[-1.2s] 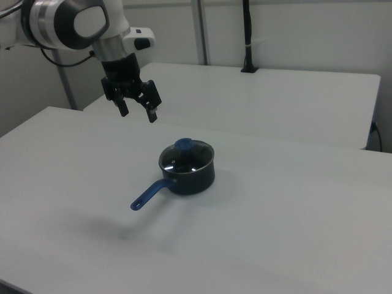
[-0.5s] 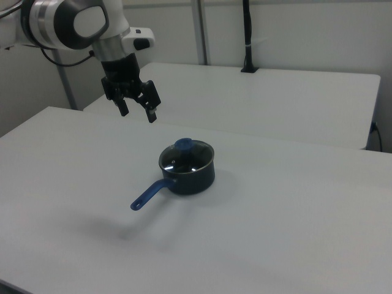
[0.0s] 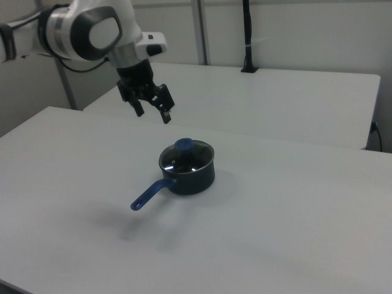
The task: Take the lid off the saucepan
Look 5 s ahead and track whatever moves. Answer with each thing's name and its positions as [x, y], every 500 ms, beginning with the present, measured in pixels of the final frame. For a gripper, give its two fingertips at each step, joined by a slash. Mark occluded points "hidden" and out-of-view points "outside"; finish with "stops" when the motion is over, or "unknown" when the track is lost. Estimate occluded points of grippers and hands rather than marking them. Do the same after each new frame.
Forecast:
glass lid with blue knob: [186, 156] [186, 156] [186, 156] [186, 156] [186, 156] [186, 156] [186, 156] [185, 156] [184, 156] [189, 174] [193, 221]
gripper: [168, 121]/[143, 115] [189, 133]/[170, 122] [193, 149]/[177, 137] [194, 153]/[180, 140] [191, 153]/[180, 143] [192, 150]/[182, 140] [192, 149]/[182, 140] [192, 149]/[182, 140] [191, 148]/[180, 140] [198, 159]/[181, 154] [215, 207]/[193, 201]

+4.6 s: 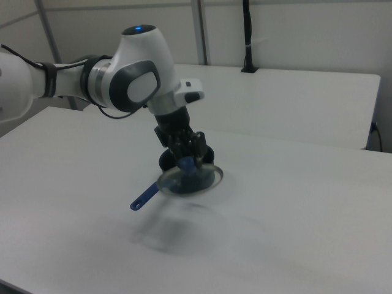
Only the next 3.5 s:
glass lid with blue knob: [190, 178] [194, 231] [192, 237] [189, 234] [187, 232] stops
gripper: [200, 166]/[182, 161] [213, 218]/[191, 212] [199, 228]/[178, 219] [197, 224]/[178, 216] [201, 216]/[173, 203] [181, 144]/[156, 131] [135, 126]/[112, 116] [161, 126]/[136, 121]

